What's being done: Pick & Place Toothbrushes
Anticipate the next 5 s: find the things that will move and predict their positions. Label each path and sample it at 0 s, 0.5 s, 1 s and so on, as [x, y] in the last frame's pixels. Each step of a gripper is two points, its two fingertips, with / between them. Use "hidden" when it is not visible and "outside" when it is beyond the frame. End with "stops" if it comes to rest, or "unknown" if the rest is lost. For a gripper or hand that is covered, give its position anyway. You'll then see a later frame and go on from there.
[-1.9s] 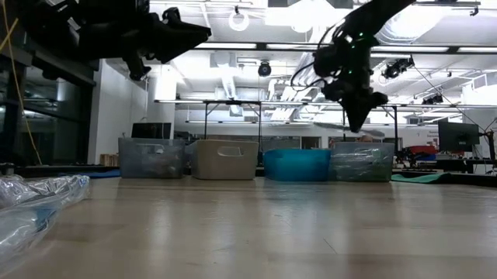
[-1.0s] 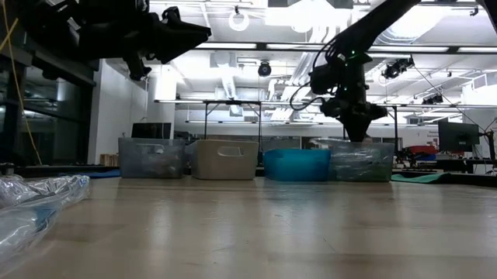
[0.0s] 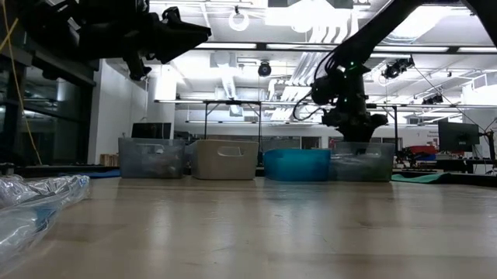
plastic-wrapped dark toothbrush: [11, 190] [11, 190] [11, 190] [11, 190] [11, 190] [11, 190] [11, 190] [11, 190] [16, 182] [47, 141] [137, 124]
plastic-wrapped blue toothbrush: [36, 217] [36, 217] [36, 217] [36, 217] [36, 217] [36, 217] [36, 217] [36, 217] [43, 217] stops
robot's left gripper: [209, 33]/[206, 37] [209, 42]/[206, 47] [211, 75]/[206, 80] [167, 103]/[155, 106] [102, 113]/[83, 114] [25, 147]/outside [14, 181]/outside [19, 197]/outside [8, 188]/[8, 188] [52, 150]/[52, 150] [120, 138]/[120, 138]
robot's right gripper: [360, 156]/[365, 156] [352, 128]/[362, 131] [349, 94]/[354, 101] [350, 92]/[349, 102] [347, 63]/[343, 75] [347, 64]/[343, 75] [342, 77]/[339, 86] [341, 78]/[338, 88] [345, 77]/[339, 87] [357, 50]/[344, 66] [359, 61]/[346, 76]

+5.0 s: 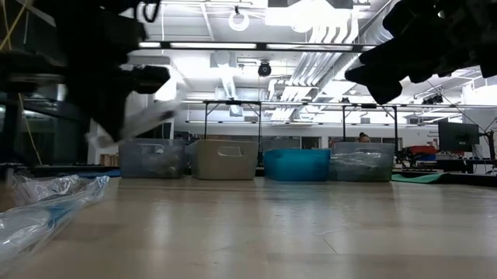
plastic-wrapped dark toothbrush: [137, 124] [193, 106] [218, 119] [222, 138] [223, 144] [224, 148] [225, 152] stops
robot's left gripper: [120, 138]/[120, 138] [192, 100]/[192, 100] [218, 118]/[218, 118] [211, 141]/[211, 141] [208, 148]/[208, 148] [210, 148]/[210, 148] [207, 147]/[202, 151] [205, 121]/[196, 126] [184, 117]/[168, 120] [174, 115]/[148, 121] [144, 147]/[105, 154]

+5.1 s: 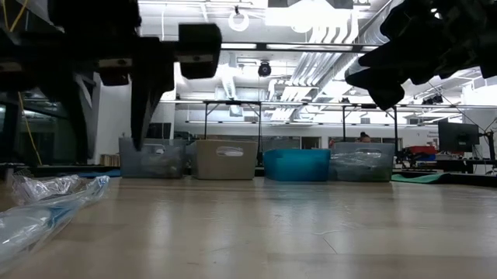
plastic-wrapped blue toothbrush: [47, 217] [44, 215] [40, 215] [51, 215] [56, 216] [53, 217] [51, 218] [108, 214] [214, 184] [253, 125] [268, 86]
robot's left gripper: [135, 146]/[93, 153] [108, 184]/[56, 190] [98, 189]/[45, 194] [116, 192]/[70, 198] [126, 180]/[84, 185] [103, 210]/[57, 213] [90, 212]/[84, 213] [133, 188]/[133, 188] [193, 174]/[193, 175] [232, 133]/[231, 133] [251, 96]/[251, 96]
robot's right gripper: [358, 65]/[347, 81] [358, 64]/[347, 81] [358, 67]/[347, 83] [358, 67]/[347, 83] [358, 67]/[347, 84] [359, 69]/[348, 86] [359, 71]/[348, 87] [359, 71]/[348, 87] [360, 73]/[349, 89] [357, 81]/[348, 95] [353, 78]/[345, 90]

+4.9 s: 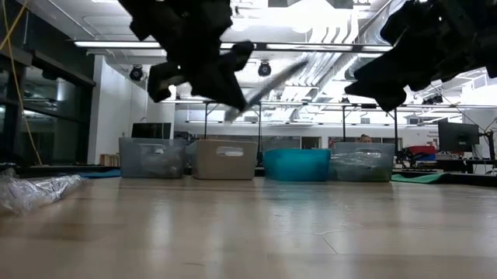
plastic-wrapped blue toothbrush: [266, 89] [276, 72] [286, 55] [289, 51] [288, 56] [297, 64] [301, 91] [300, 109] [294, 113] [287, 121] [290, 121]
robot's left gripper: [242, 109]/[242, 109] [271, 69]/[271, 69] [271, 69]/[271, 69] [269, 72]/[269, 72] [267, 72]/[266, 75] [244, 63]/[240, 67] [235, 81]/[233, 85] [204, 64]/[204, 69] stops
robot's right gripper: [354, 78]/[346, 91] [329, 62]/[326, 70] [287, 50]/[292, 54] [287, 32]/[290, 36] [289, 37]/[290, 39] [295, 47]/[297, 49] [303, 70]/[305, 71] [297, 104]/[300, 105] [290, 106]/[293, 107] [281, 116]/[285, 118] [280, 111]/[291, 116]

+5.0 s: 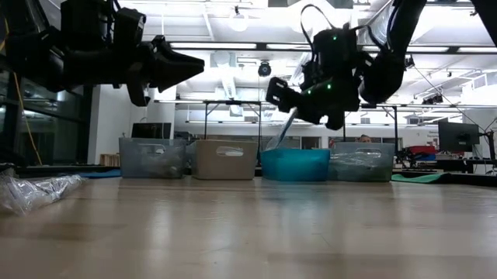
plastic-wrapped blue toothbrush: [290, 121] [296, 143] [299, 152] [299, 152] [299, 152] [299, 152] [299, 152] [297, 153] [295, 148] [293, 142] [287, 135]
robot's right gripper: [280, 111]/[291, 116] [286, 104]/[301, 106] [301, 117]/[309, 119] [317, 131]/[320, 130] [321, 129]/[324, 126] [321, 150]/[322, 139] [321, 147]/[322, 141] [322, 144]/[322, 144] [322, 141]/[322, 140] [322, 117]/[322, 117] [313, 126]/[313, 125]

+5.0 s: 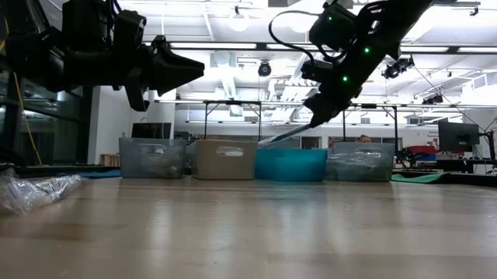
plastic-wrapped blue toothbrush: [287, 135] [287, 139] [287, 145] [287, 148] hidden hidden hidden hidden hidden hidden hidden
robot's left gripper: [203, 66]/[202, 71] [203, 66]/[202, 71] [203, 67]/[202, 71] [203, 66]/[202, 71] [203, 66]/[202, 71] [203, 66]/[202, 71] [203, 67]/[202, 72] [203, 71]/[201, 76] [207, 88]/[205, 94] [208, 106]/[198, 111] [124, 124]/[107, 126]
robot's right gripper: [313, 126]/[313, 125] [313, 133]/[313, 132] [310, 134]/[315, 133] [298, 128]/[305, 128] [300, 135]/[300, 135] [306, 145]/[306, 145] [307, 146]/[307, 146] [306, 116]/[307, 117] [336, 100]/[339, 103] [359, 109]/[359, 112] [370, 93]/[367, 97]

